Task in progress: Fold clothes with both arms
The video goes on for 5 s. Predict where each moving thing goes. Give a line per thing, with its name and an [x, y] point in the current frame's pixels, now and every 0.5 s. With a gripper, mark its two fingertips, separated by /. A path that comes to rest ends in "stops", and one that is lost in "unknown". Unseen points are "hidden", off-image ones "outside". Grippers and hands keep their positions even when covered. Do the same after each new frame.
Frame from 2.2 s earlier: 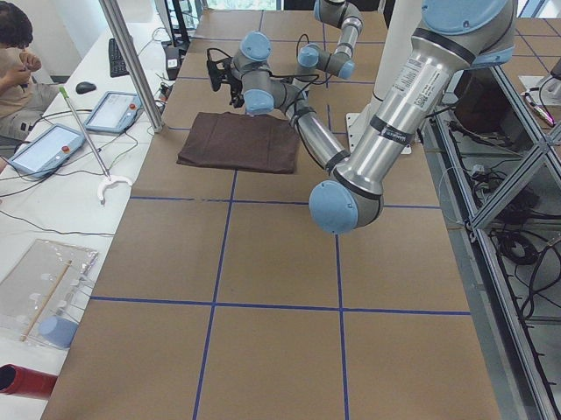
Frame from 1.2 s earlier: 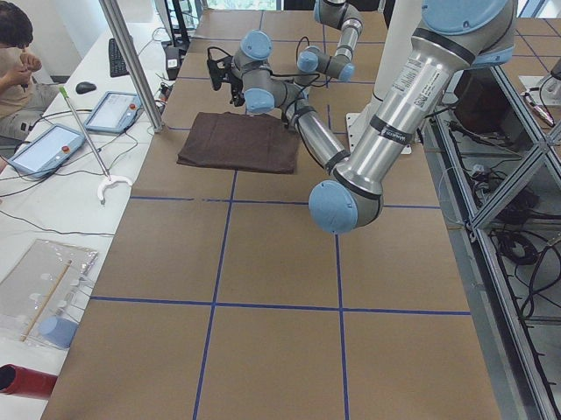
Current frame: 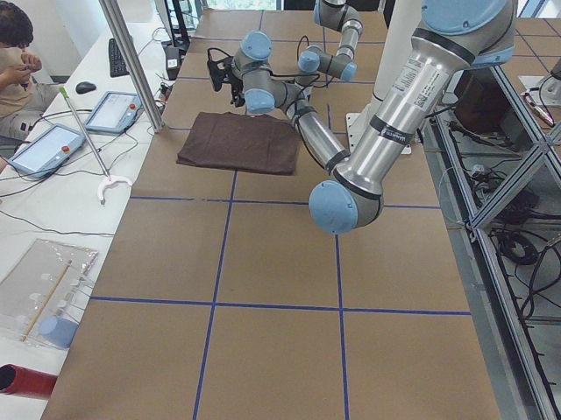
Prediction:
dark brown cloth: [240, 143] [247, 140] [253, 137] [260, 134] [260, 134] [261, 134] [266, 132] [272, 131] [270, 132] [264, 134] [261, 135]
robot's left gripper: [232, 103]/[225, 79] [238, 119]/[230, 96] [267, 148]/[259, 128] [290, 156]/[281, 140] [302, 159]/[295, 145] [315, 160]/[309, 148] [315, 156]/[314, 155] [324, 136]/[324, 136] [310, 121]/[310, 121] [270, 125]/[270, 125] [243, 139]/[243, 138]
robot's right gripper: [295, 130]/[295, 130] [302, 116]/[302, 115] [308, 110]/[308, 110] [308, 110]/[308, 110] [308, 110]/[308, 110] [308, 110]/[308, 110] [308, 108]/[308, 108] [314, 102]/[314, 102] [303, 87]/[303, 87] [267, 95]/[268, 95] [247, 107]/[248, 107]

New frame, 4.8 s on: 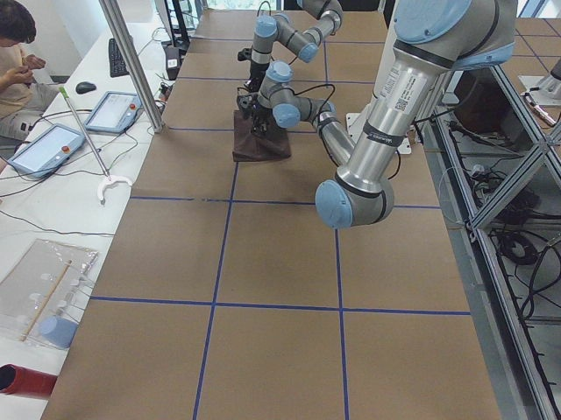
dark brown cloth: [261, 135] [259, 134] [258, 134] [258, 135] [257, 137] [252, 137] [246, 138] stops
robot's left gripper: [251, 132]/[251, 132] [222, 149]/[219, 142] [218, 144]/[215, 132] [243, 141]/[242, 138] [258, 140]/[258, 140] [243, 144]/[243, 144] [209, 148]/[209, 148] [187, 148]/[187, 147] [170, 160]/[170, 160] [152, 193]/[152, 193] [138, 212]/[144, 204]
robot's right gripper: [254, 103]/[254, 103] [224, 109]/[231, 106] [216, 105]/[231, 100] [232, 112]/[239, 109] [237, 104]/[245, 101] [237, 102]/[250, 97] [237, 102]/[250, 97] [236, 99]/[249, 94] [234, 84]/[246, 79] [235, 50]/[242, 43] [240, 24]/[244, 16]

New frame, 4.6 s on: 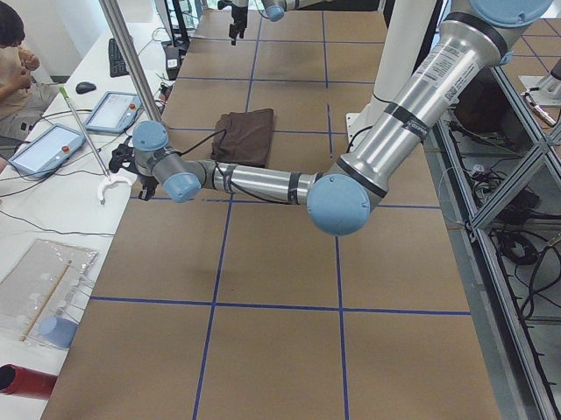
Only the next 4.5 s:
robot's left gripper: [150, 196]/[150, 196] [139, 216]/[146, 205] [164, 231]/[181, 206] [172, 230]/[189, 205] [172, 228]/[189, 203] [176, 226]/[192, 201] [190, 223]/[205, 198] [194, 224]/[209, 199] stops
robot's right gripper: [235, 46]/[242, 39] [241, 22]/[244, 14] [248, 16]/[249, 9] [250, 17]/[250, 10] [252, 18]/[253, 11] [253, 18]/[254, 11] [256, 12]/[256, 5] stops

